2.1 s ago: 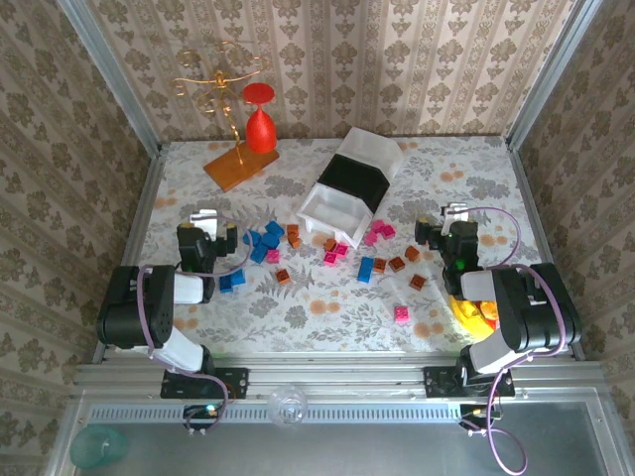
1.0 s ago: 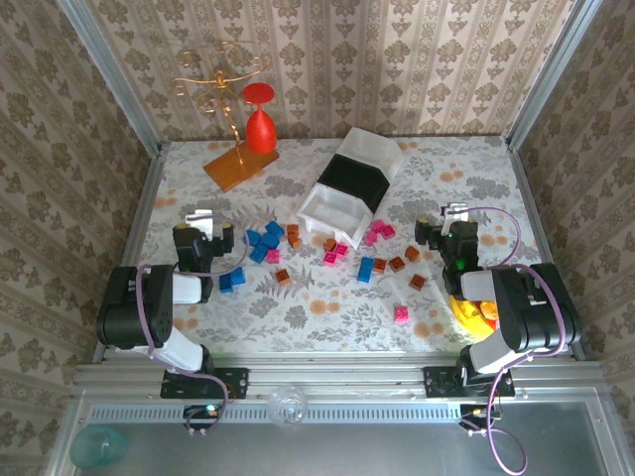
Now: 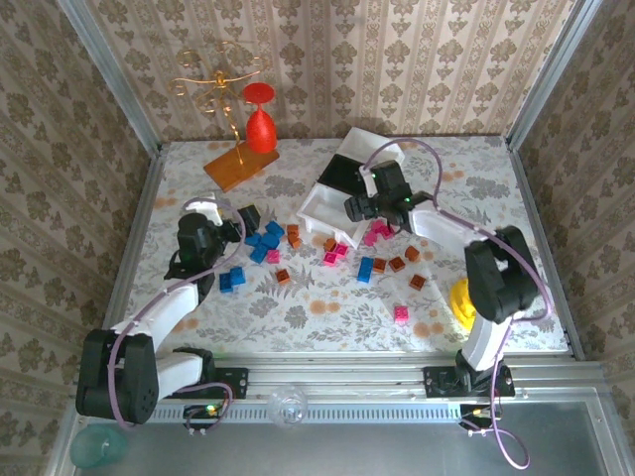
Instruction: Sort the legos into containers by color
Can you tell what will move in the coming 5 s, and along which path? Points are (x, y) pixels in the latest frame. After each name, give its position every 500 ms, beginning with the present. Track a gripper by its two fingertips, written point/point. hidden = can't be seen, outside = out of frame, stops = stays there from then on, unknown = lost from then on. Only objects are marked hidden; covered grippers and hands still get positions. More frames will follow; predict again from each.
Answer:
square blue brick: (237, 276) (237, 276) (237, 276) (237, 276) (237, 276) (239, 276) (242, 277) (245, 278) hidden hidden (306, 180)
robot's left gripper: (221, 211)/(251, 205) (222, 216)/(252, 211) (223, 221)/(253, 215) (226, 234)/(256, 227) (223, 267)/(250, 262) (233, 266)/(253, 264) (242, 268)/(256, 268) (243, 269)/(255, 269) (249, 239)/(260, 238) (282, 172)/(292, 172) (287, 161)/(306, 162)
robot's right gripper: (353, 205)/(380, 195) (345, 202)/(360, 196) (339, 197)/(346, 195) (320, 190)/(332, 189) (326, 191)/(348, 187) (332, 211)/(355, 207) (335, 216)/(357, 212) (322, 230)/(344, 221) (316, 250)/(333, 235) (328, 227)/(353, 217) (343, 233)/(370, 224)

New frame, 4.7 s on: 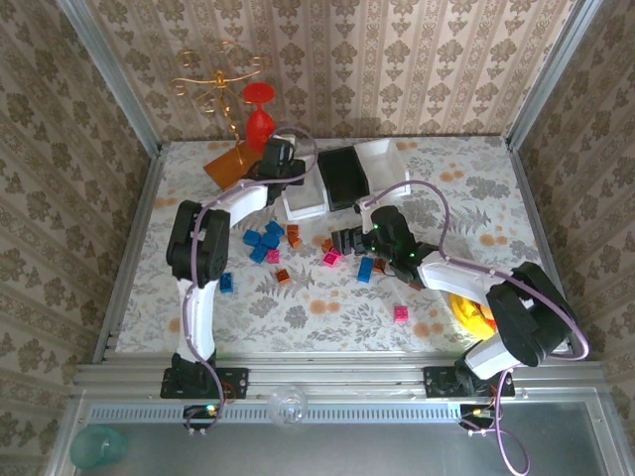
medium blue brick: (226, 283) (226, 283) (226, 283) (226, 283) hidden hidden (297, 194) (305, 194) stops
long blue brick: (365, 269) (365, 269) (365, 269) (365, 269) (365, 269) (365, 269) (365, 269) hidden hidden hidden (342, 253)
robot's left gripper: (289, 166)/(299, 166) (280, 172)/(301, 173) (213, 254)/(242, 249) (222, 280)/(239, 276) (260, 231)/(270, 231) (293, 179)/(304, 181) (291, 176)/(308, 179) (285, 193)/(307, 196) (295, 219)/(314, 222) (289, 220)/(308, 223) (274, 216)/(293, 217)
robot's right gripper: (336, 232)/(362, 223) (344, 236)/(371, 227) (340, 253)/(364, 240) (331, 265)/(351, 249) (333, 265)/(354, 249) (346, 252)/(371, 238) (345, 239)/(373, 227) (356, 247)/(387, 241) (358, 283)/(385, 280) (356, 275)/(375, 274) (346, 262)/(357, 261)

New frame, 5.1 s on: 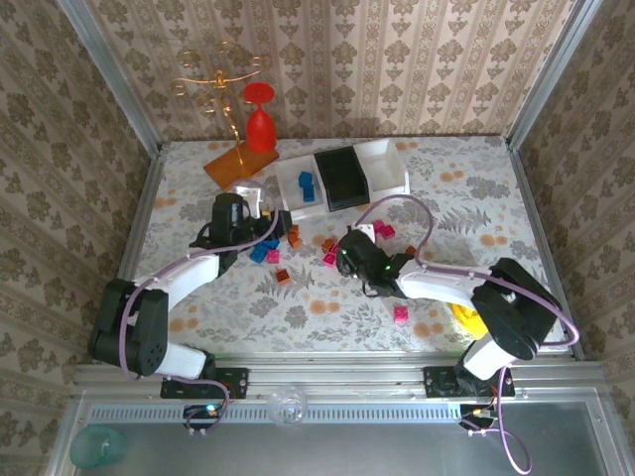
long blue brick: (342, 253) (332, 222) (310, 196) (296, 190) (296, 197) stops
orange-brown brick: (328, 245) (328, 245) (328, 245) (328, 245) (328, 245) hidden hidden hidden hidden (333, 174) (334, 171)
robot's left gripper: (270, 214)/(290, 215) (262, 214)/(282, 214) (250, 213)/(271, 212) (239, 215)/(261, 212) (242, 218)/(264, 216) (249, 223)/(272, 222) (246, 226)/(269, 226) (246, 226)/(269, 226) (257, 228)/(280, 230) (262, 228)/(285, 231) (266, 233)/(289, 236)
robot's right gripper: (344, 255)/(354, 255) (331, 229)/(339, 228) (309, 203)/(316, 202) (292, 185)/(304, 184) (318, 203)/(340, 201) (315, 245)/(337, 233) (315, 248)/(330, 236) (322, 249)/(330, 243) (345, 188)/(355, 187) (335, 154)/(347, 156) (351, 181)/(371, 182)

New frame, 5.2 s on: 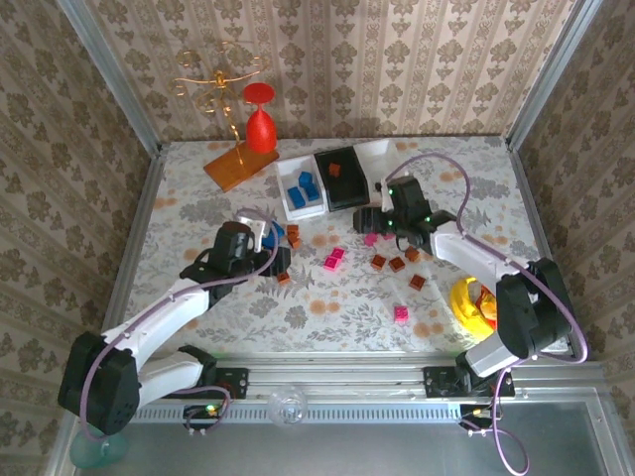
orange-brown brick: (283, 277) hidden hidden hidden hidden hidden (341, 178) (341, 178) (341, 178) hidden (344, 177)
orange-brown brick: (295, 241) (295, 241) hidden hidden (295, 241) (295, 241) hidden hidden hidden hidden (342, 193)
robot's left gripper: (263, 249)/(287, 252) (272, 281)/(294, 282) (290, 267)/(301, 268) (311, 189)/(321, 190) (335, 160)/(347, 162) (303, 185)/(326, 190) (281, 237)/(300, 240) (288, 241)/(305, 243) (298, 236)/(306, 237) (319, 190)/(326, 191) (328, 163)/(341, 165)
robot's right gripper: (358, 218)/(381, 217) (355, 241)/(381, 237) (356, 240)/(382, 235) (370, 236)/(398, 233) (374, 234)/(403, 233) (370, 235)/(399, 231) (360, 242)/(388, 235) (360, 241)/(389, 235) (361, 240)/(390, 233) (363, 238)/(393, 232) (368, 234)/(399, 229)

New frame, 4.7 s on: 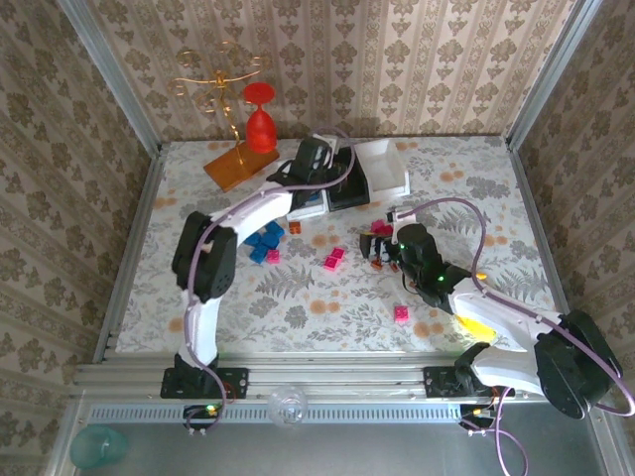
orange-brown brick: (295, 227) (295, 227) (295, 227) hidden hidden hidden hidden hidden hidden (338, 185) (338, 185)
robot's left gripper: (332, 169)/(341, 171) (319, 163)/(338, 166) (278, 227)/(299, 229) (288, 232)/(306, 234) (288, 225)/(306, 227) (295, 228)/(304, 228) (318, 194)/(326, 196) (333, 163)/(346, 165) (305, 184)/(326, 188) (291, 222)/(310, 226) (282, 233)/(303, 237)
robot's right gripper: (366, 234)/(397, 229) (369, 233)/(400, 228) (365, 238)/(395, 232) (364, 241)/(394, 235) (364, 240)/(394, 234) (364, 242)/(394, 235) (365, 241)/(395, 235) (366, 238)/(397, 232) (367, 238)/(398, 233) (380, 235)/(412, 234) (341, 267)/(368, 259)

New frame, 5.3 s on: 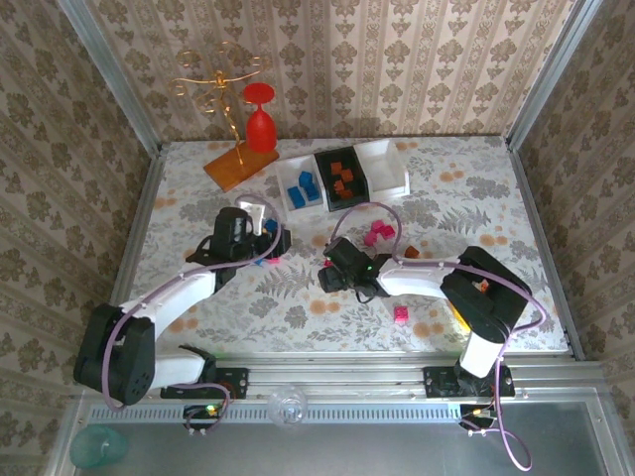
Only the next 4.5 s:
pink brick: (330, 263) hidden hidden hidden (371, 165) stops
robot's left gripper: (266, 231)/(288, 233) (257, 229)/(279, 231) (256, 229)/(278, 231) (270, 223)/(290, 227) (301, 206)/(323, 213) (291, 200)/(315, 206) (292, 232)/(312, 239) (323, 247)/(334, 265) (328, 253)/(337, 272) (317, 243)/(331, 261)
robot's right gripper: (327, 276)/(348, 269) (319, 266)/(335, 262) (319, 259)/(328, 256) (363, 181)/(373, 182) (375, 154)/(386, 158) (372, 174)/(393, 181) (370, 264)/(399, 260) (389, 305)/(415, 302) (394, 312)/(410, 311) (390, 301)/(401, 300)

